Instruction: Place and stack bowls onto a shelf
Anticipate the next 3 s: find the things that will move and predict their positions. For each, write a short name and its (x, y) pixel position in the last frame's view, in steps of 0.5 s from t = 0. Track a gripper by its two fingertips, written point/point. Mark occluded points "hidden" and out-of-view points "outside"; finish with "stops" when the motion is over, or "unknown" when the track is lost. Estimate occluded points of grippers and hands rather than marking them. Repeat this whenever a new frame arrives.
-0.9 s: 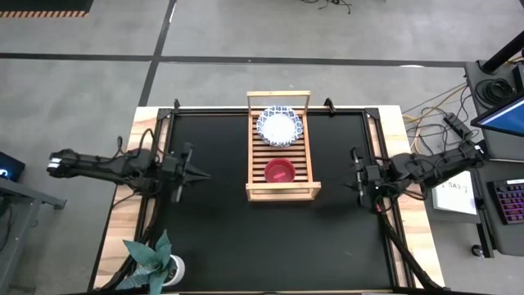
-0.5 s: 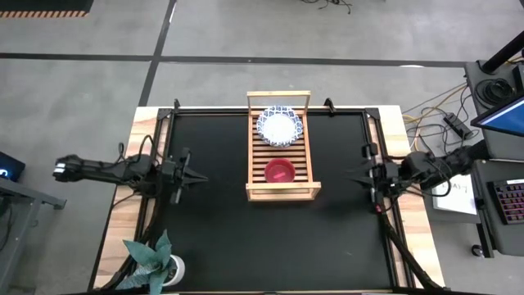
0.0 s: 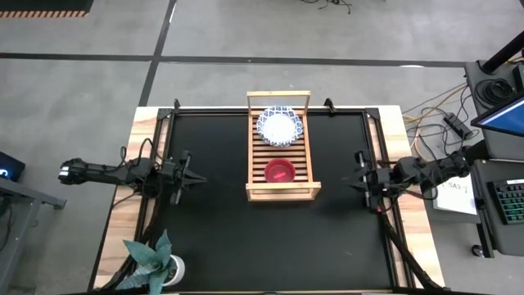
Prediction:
right gripper: (343, 182)/(342, 179) (338, 191)/(338, 189) (336, 182)/(336, 180) stops

